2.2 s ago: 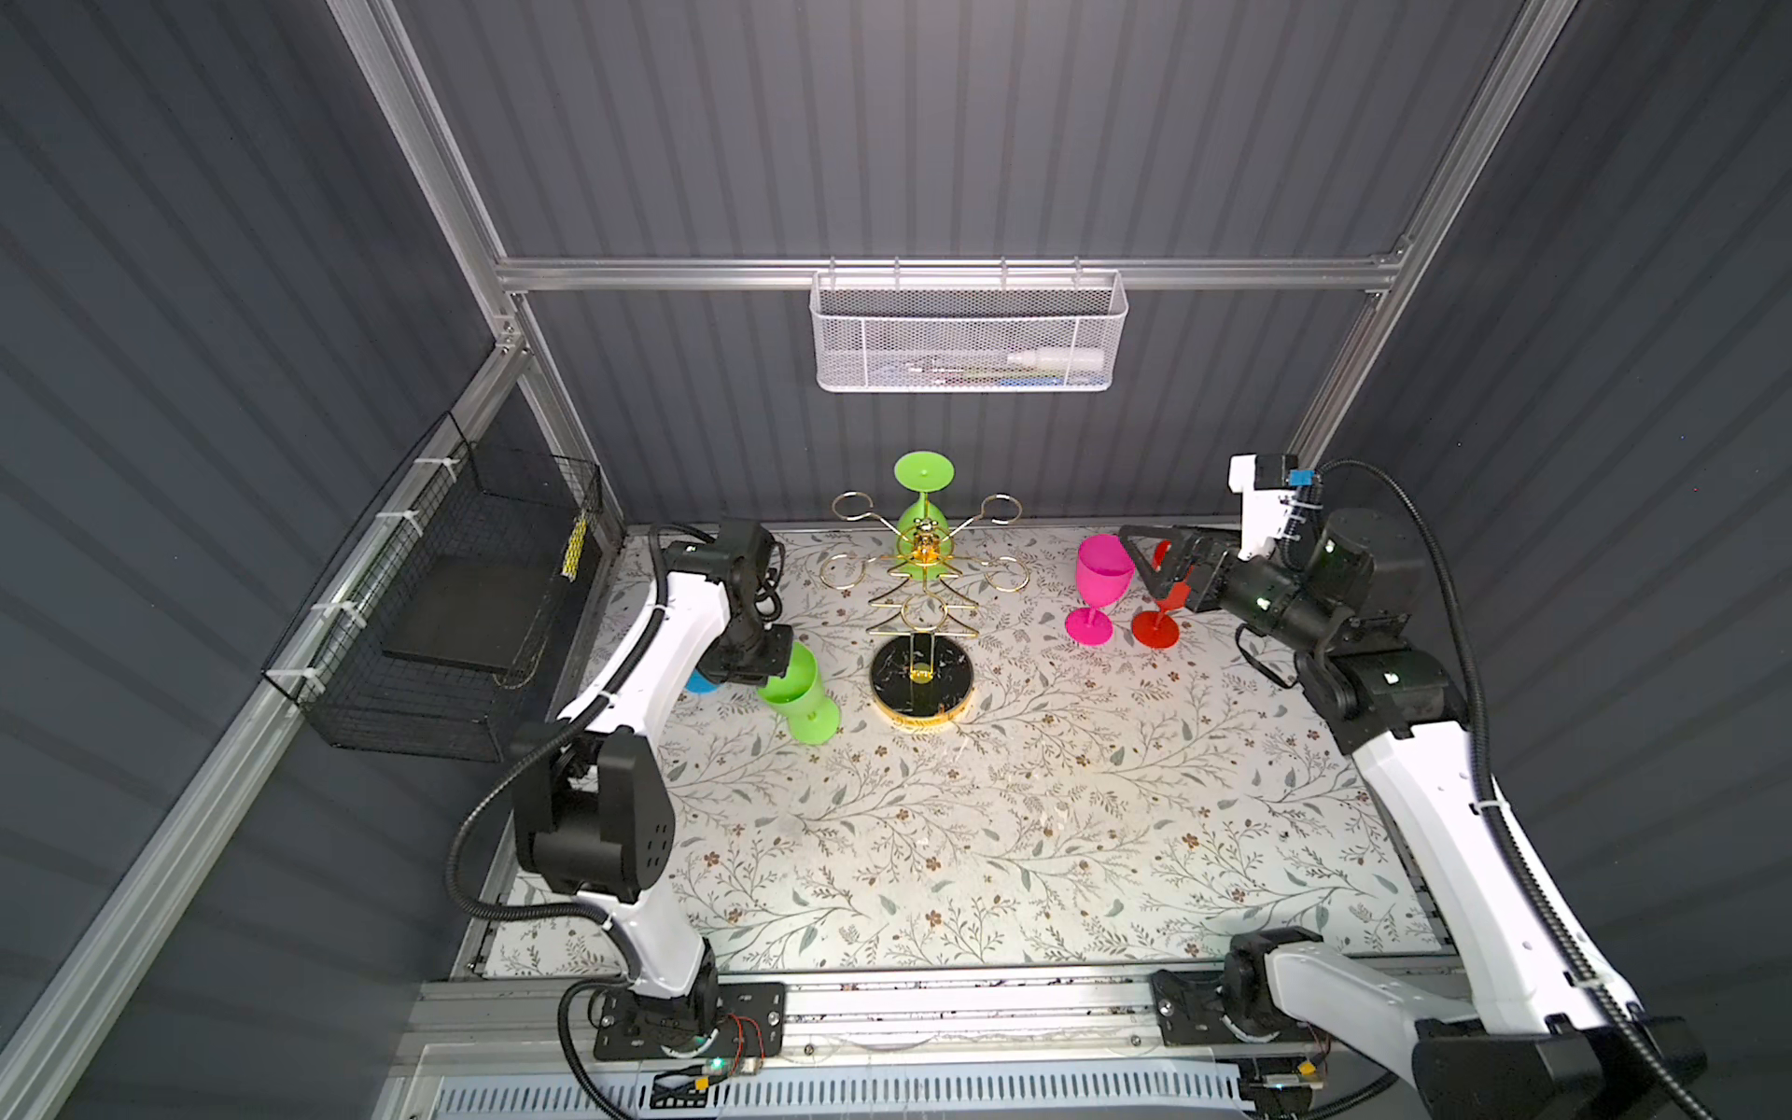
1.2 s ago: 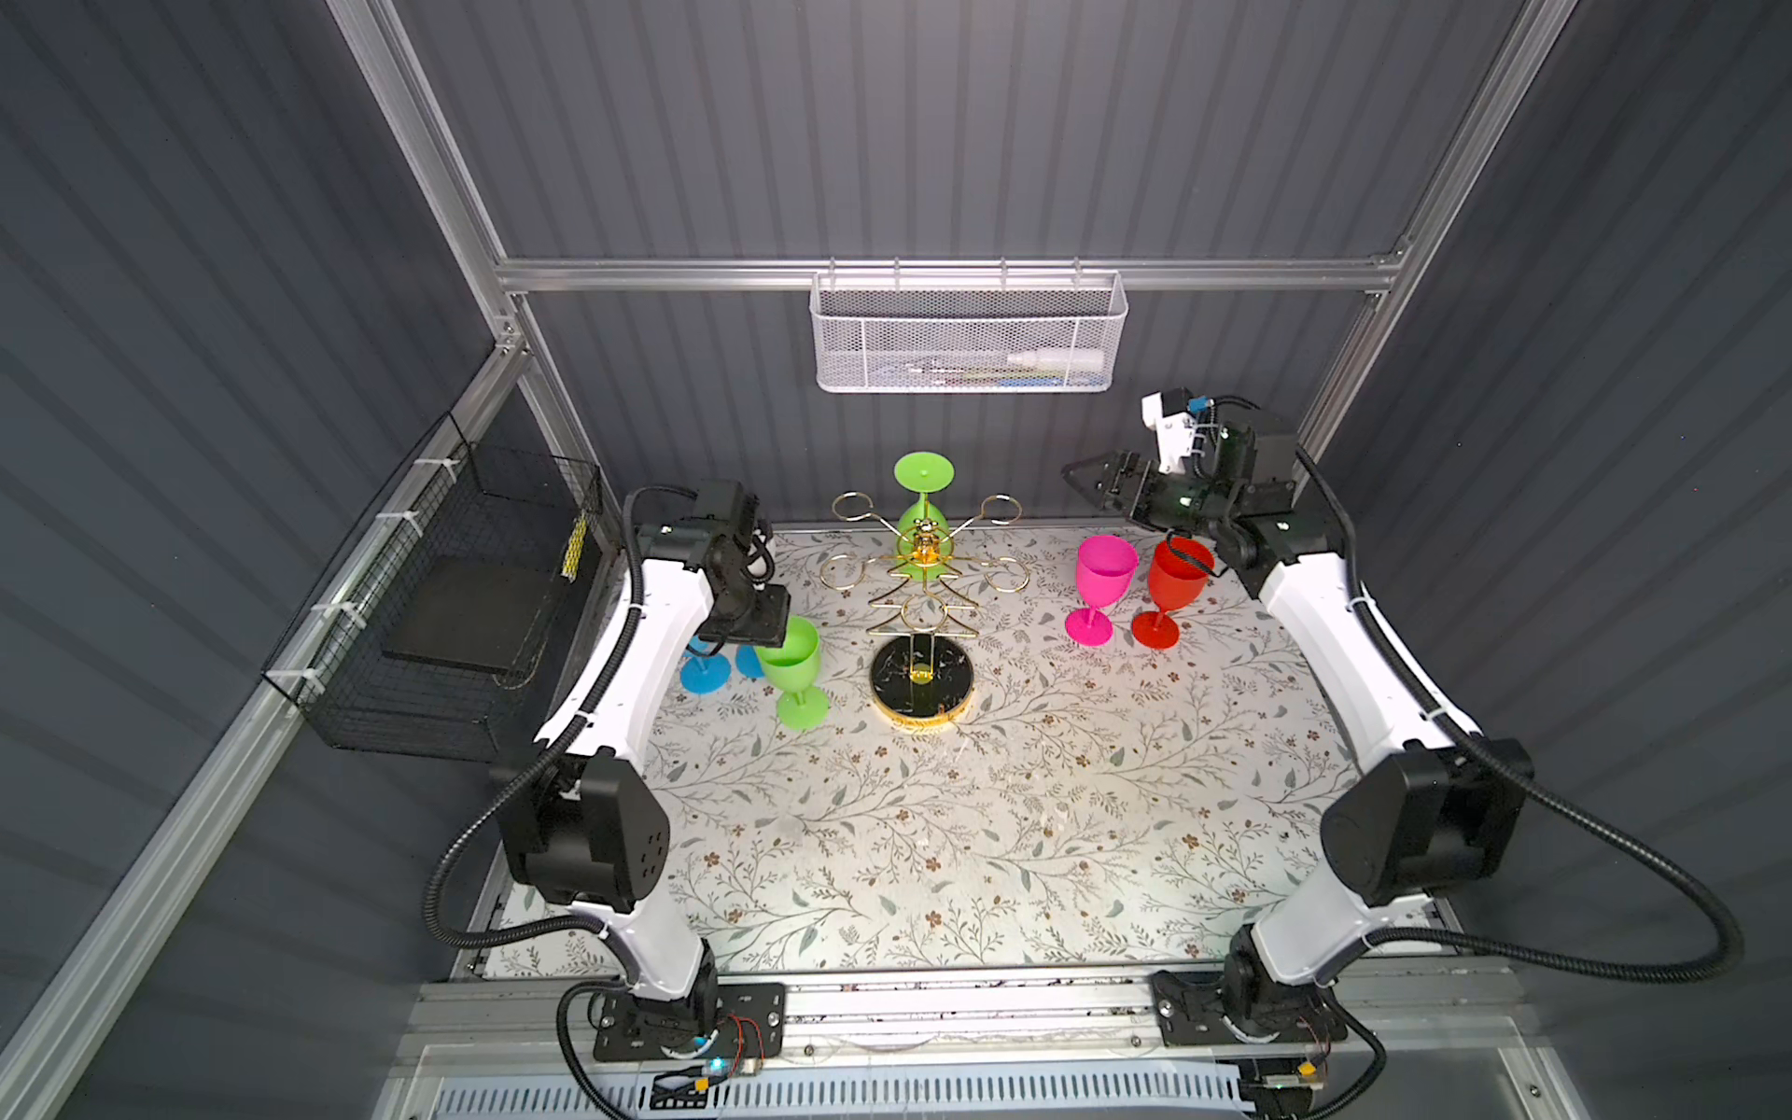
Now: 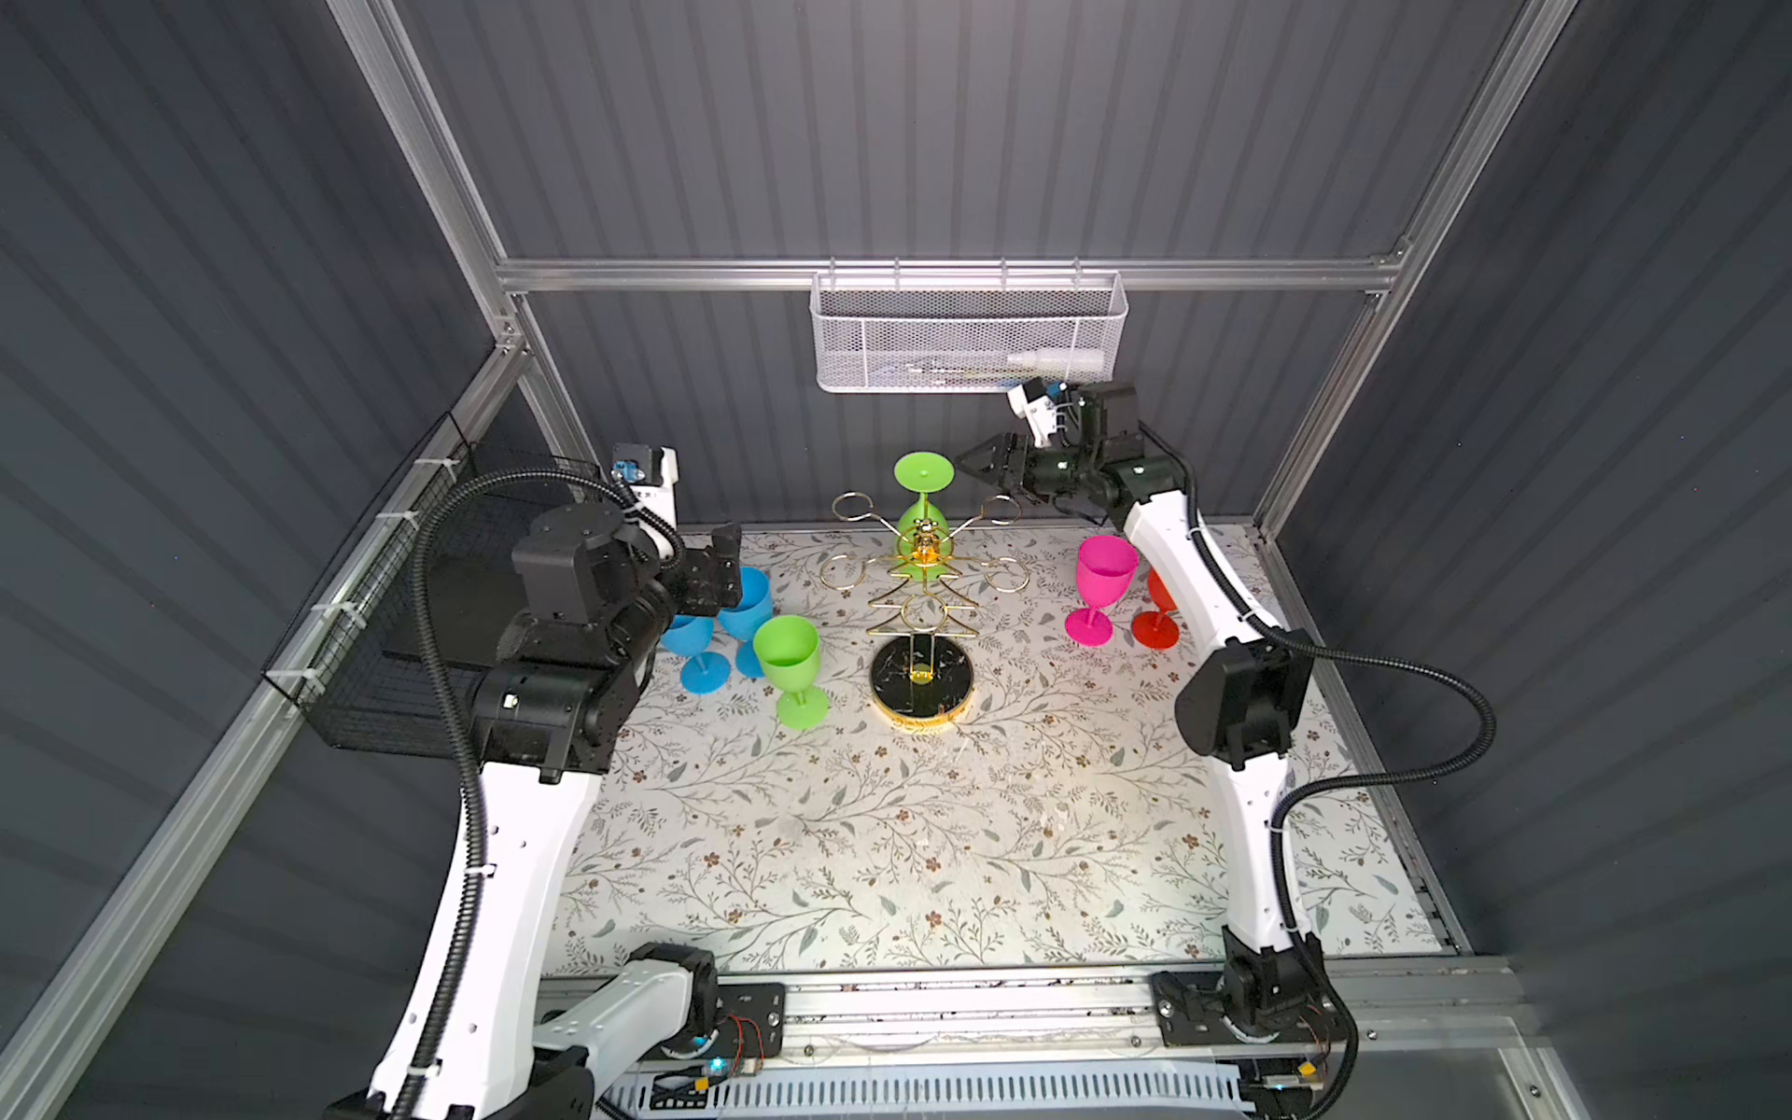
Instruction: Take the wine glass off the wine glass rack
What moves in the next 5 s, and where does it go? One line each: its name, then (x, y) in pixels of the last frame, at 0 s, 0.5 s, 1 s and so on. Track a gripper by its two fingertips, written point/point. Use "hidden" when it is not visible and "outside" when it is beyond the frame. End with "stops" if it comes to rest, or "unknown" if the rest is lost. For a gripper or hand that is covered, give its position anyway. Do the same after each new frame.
robot's left gripper: (658, 523)/(737, 530) (761, 458)/(817, 461) (851, 468)/(884, 462) (869, 456)/(894, 448) (887, 463)/(912, 455) (891, 467)/(912, 459) (906, 473)/(925, 468) (905, 473)/(925, 467) (906, 472)/(925, 465) (909, 470)/(927, 462) (898, 454)/(927, 446)
robot's right gripper: (957, 462)/(976, 472) (1021, 435)/(1051, 446) (1068, 495)/(1118, 495) (1097, 540)/(1151, 535) (1095, 562)/(1150, 559) stops

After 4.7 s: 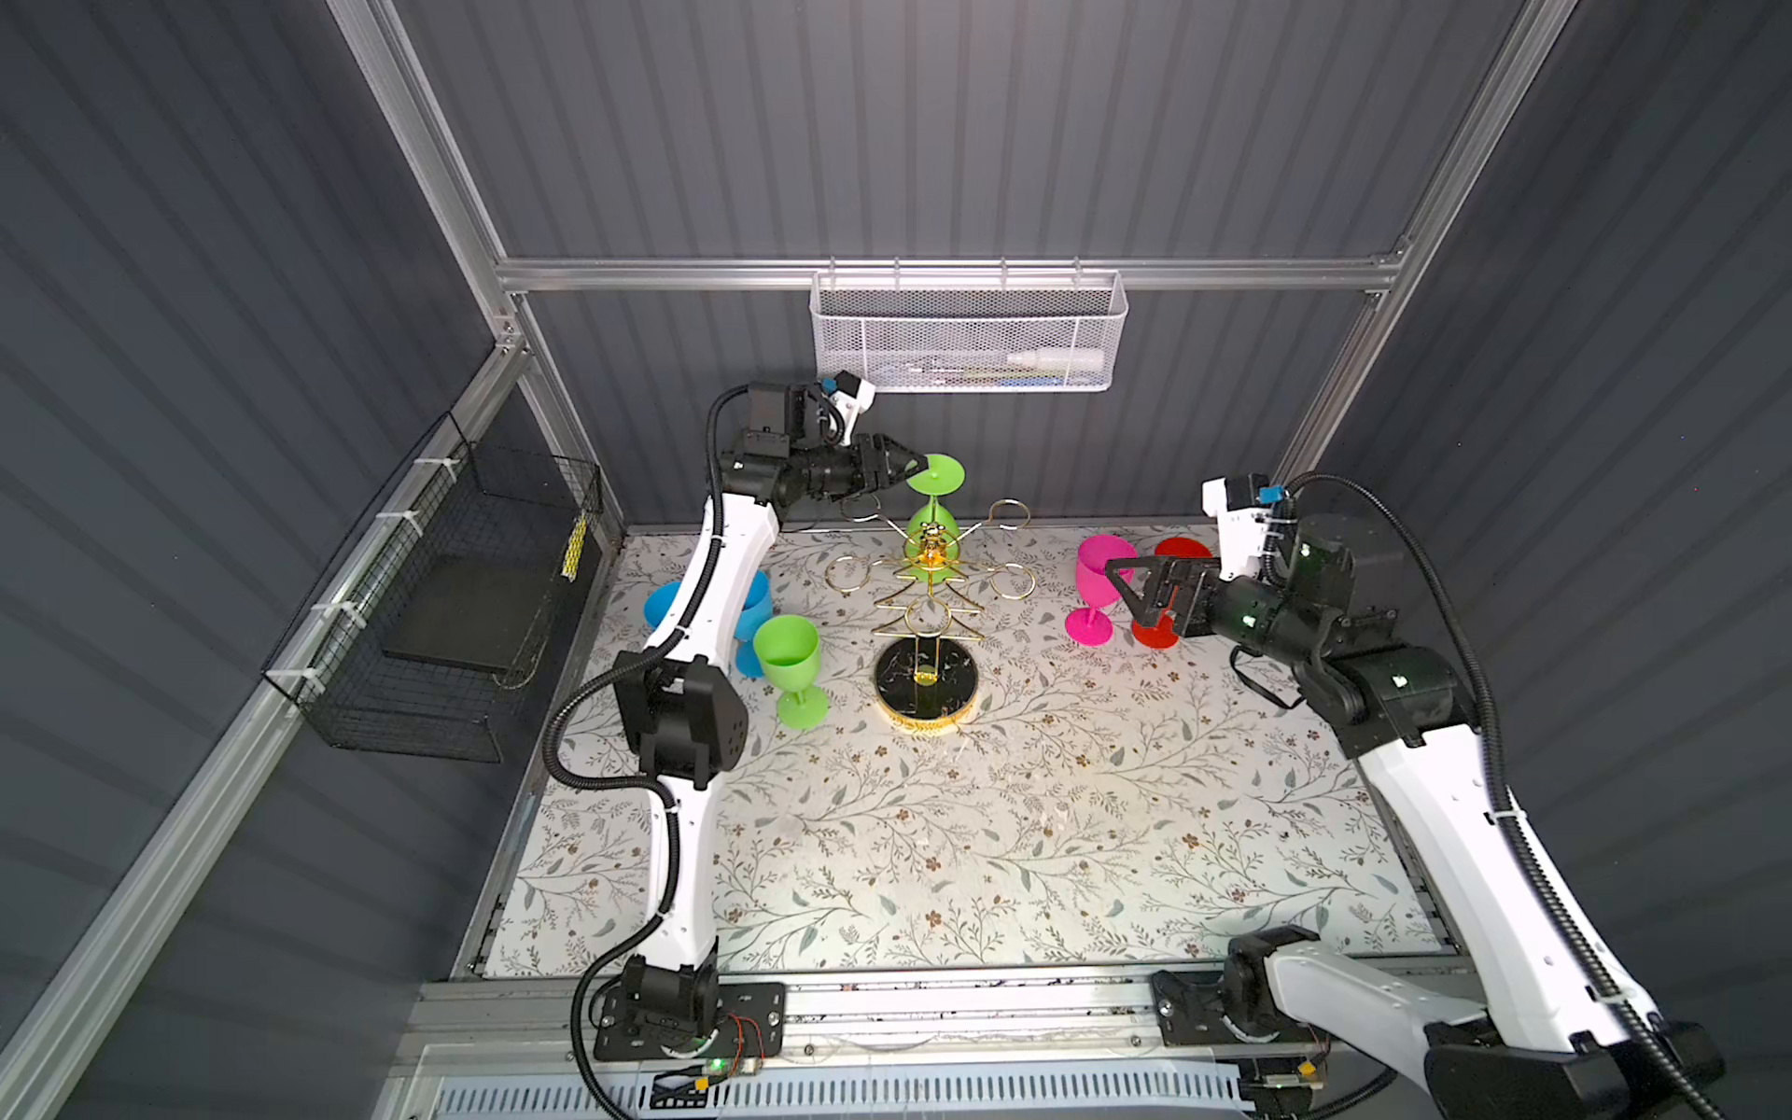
green wine glass: (935, 524) (935, 524) (935, 524) (935, 524) (937, 522) (930, 502) (929, 487) (933, 486) (935, 490) (938, 502) (954, 508)
robot's left gripper: (908, 469)/(927, 461) (898, 448)/(926, 441) (901, 450)/(924, 446) (909, 462)/(925, 461) (914, 463)/(919, 463) (921, 449)/(921, 449) (920, 435)/(920, 435) (921, 425)/(922, 425) (921, 436)/(921, 436) (922, 451)/(922, 451) (945, 459)/(945, 459)

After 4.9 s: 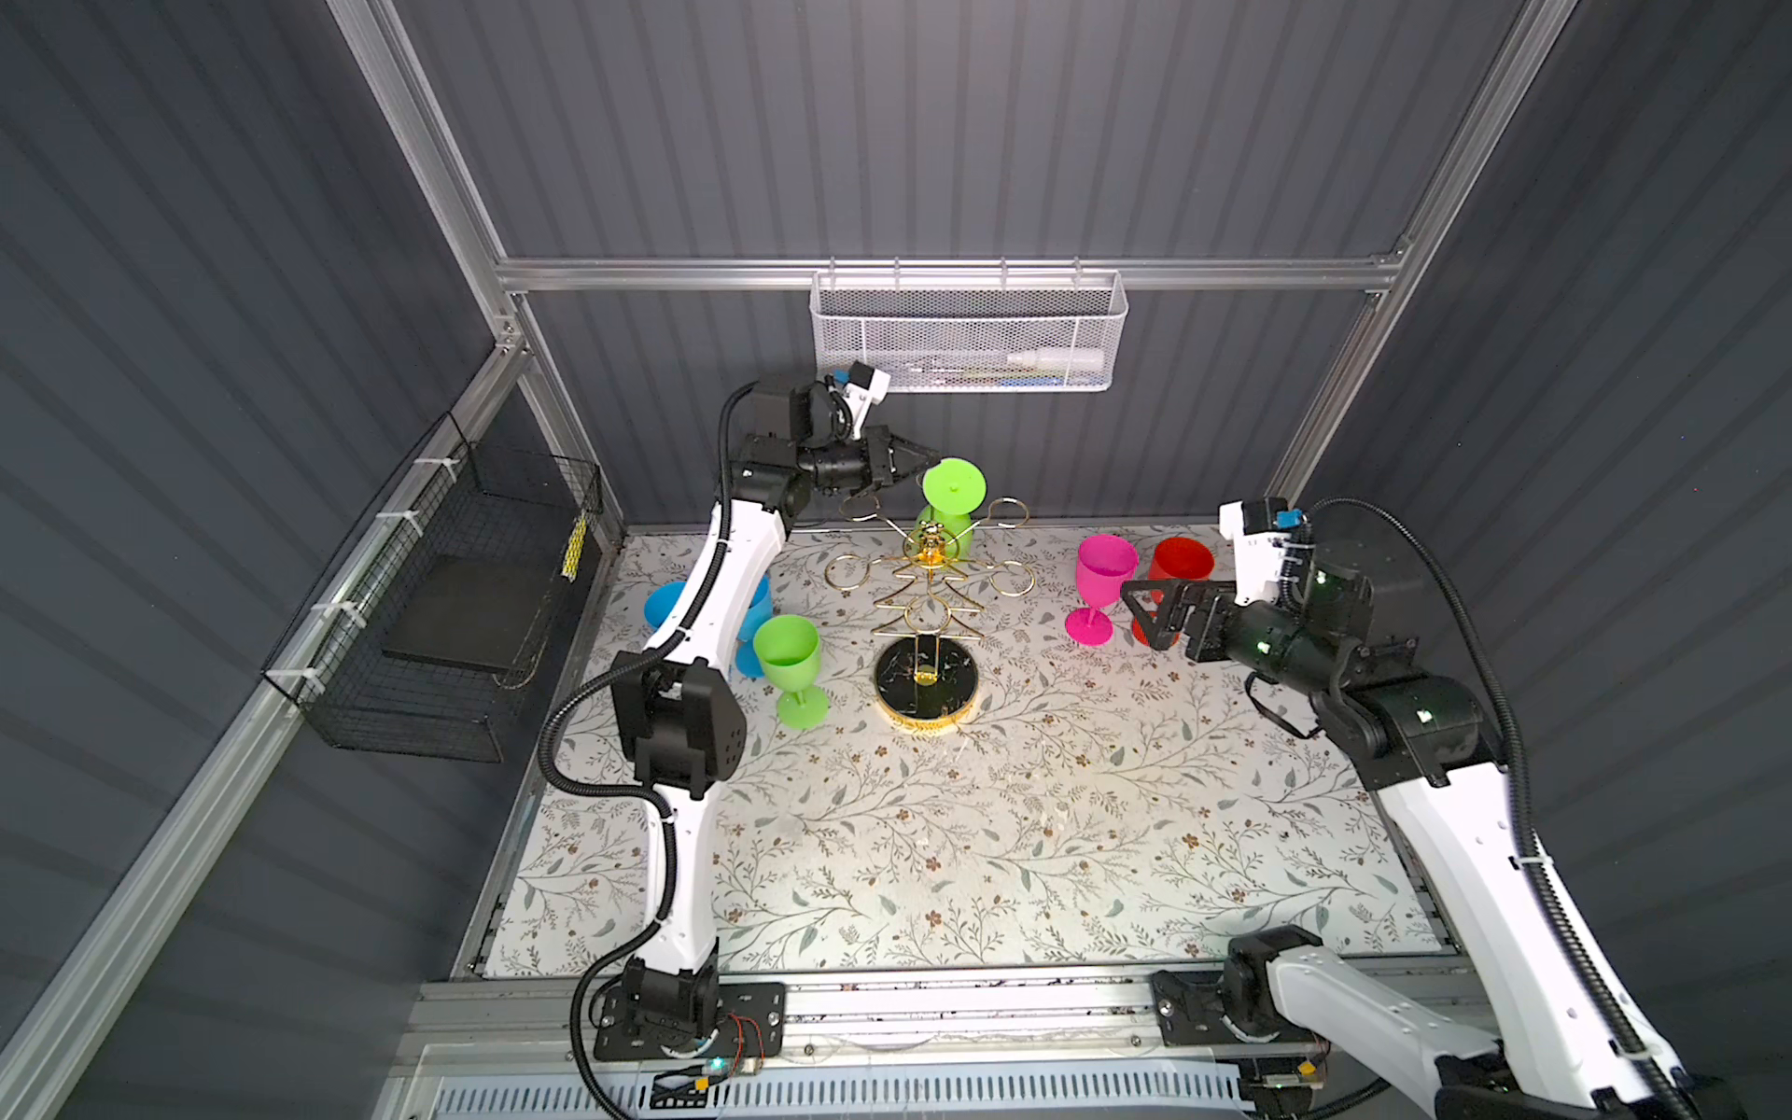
green wine glass: (949, 510) (968, 502) (979, 467) (983, 439) (990, 414) (1001, 407) (1009, 421) (1011, 425) (1008, 426) (1013, 428) (1082, 465)
robot's left gripper: (939, 457)/(939, 457) (953, 447)/(954, 447) (955, 412)/(956, 412) (956, 381)/(956, 380) (953, 349)/(953, 349) (964, 349)/(964, 349) stops
robot's right gripper: (1119, 588)/(1179, 585) (1123, 587)/(1185, 584) (1129, 578)/(1195, 570) (1122, 544)/(1187, 519) (1087, 521)/(1147, 479) (1040, 506)/(1096, 444) (1013, 498)/(1066, 431) (991, 472)/(1044, 403) (980, 477)/(1029, 414) (990, 478)/(1032, 427) (1042, 517)/(1089, 477)

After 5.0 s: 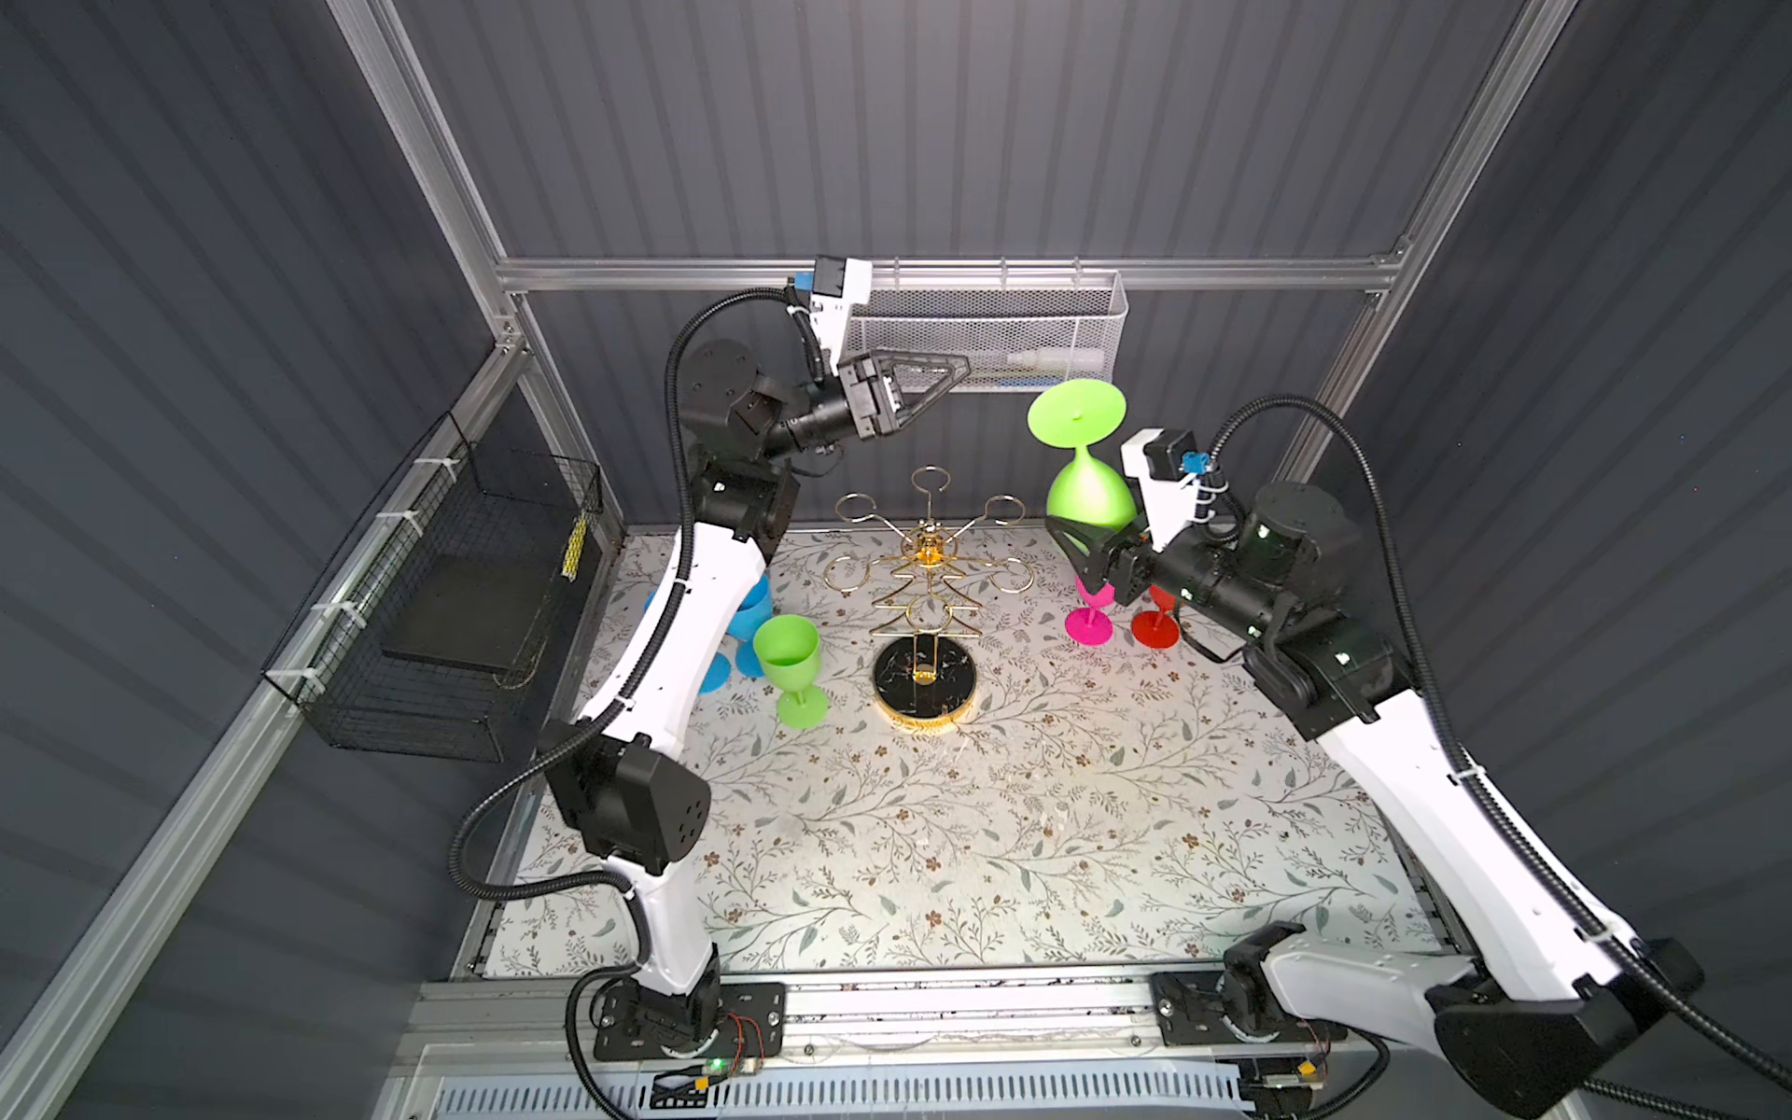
green wine glass: (1086, 468) (1091, 528) (1076, 552) (1056, 557) (1056, 543) (1059, 531) (1062, 529) (1069, 523) (1095, 507) (1216, 567) (1245, 633)
robot's left gripper: (962, 365)/(967, 365) (980, 439)/(1003, 483) (1005, 450)/(1023, 504) (1014, 467)/(1021, 487) (1005, 477)/(1006, 479) (970, 483)/(972, 485) (970, 480)/(972, 481) (973, 478)/(974, 479) (935, 458)/(988, 500) (808, 466)/(885, 496) (723, 503)/(816, 531)
robot's right gripper: (1046, 521)/(1093, 482) (1060, 569)/(1107, 545) (1046, 584)/(1088, 562) (1025, 594)/(1065, 571) (1032, 594)/(1086, 564) (1123, 578)/(1154, 564) (1112, 555)/(1129, 552) (1108, 548)/(1109, 548) (1143, 536)/(1143, 536) (1286, 565)/(1287, 565) (1294, 651)/(1294, 651)

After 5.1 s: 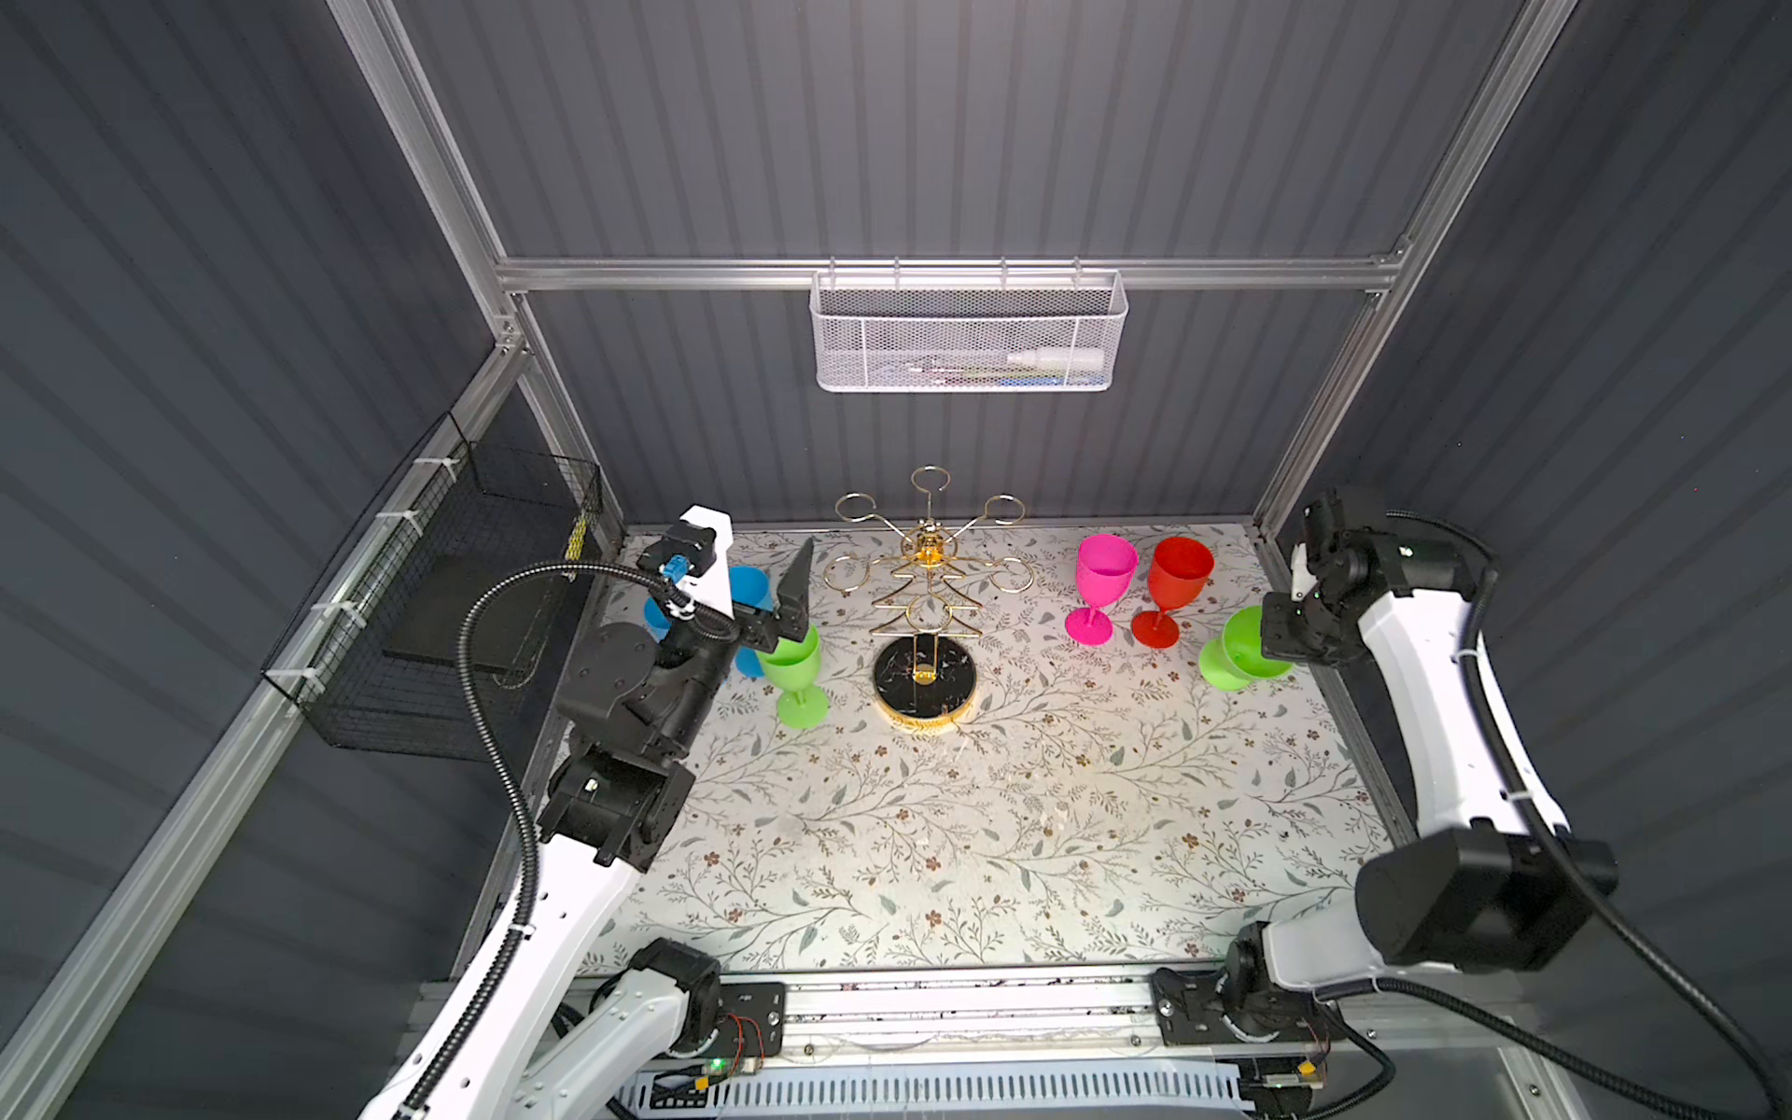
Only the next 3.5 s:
green wine glass: (1246, 647) (1240, 603) (1233, 596) stops
robot's left gripper: (715, 516)/(809, 543) (706, 549)/(798, 573) (708, 550)/(799, 573) (699, 551)/(791, 569) (678, 624)/(765, 625) (670, 705)/(751, 696) (660, 734)/(734, 719) (670, 720)/(741, 706)
robot's right gripper: (1290, 646)/(1290, 646) (1280, 593)/(1281, 593) (1268, 597)/(1274, 597) (1289, 545)/(1325, 555) (1240, 601)/(1308, 615) (1179, 666)/(1250, 671) (1161, 677)/(1229, 677) (1157, 681)/(1226, 680)

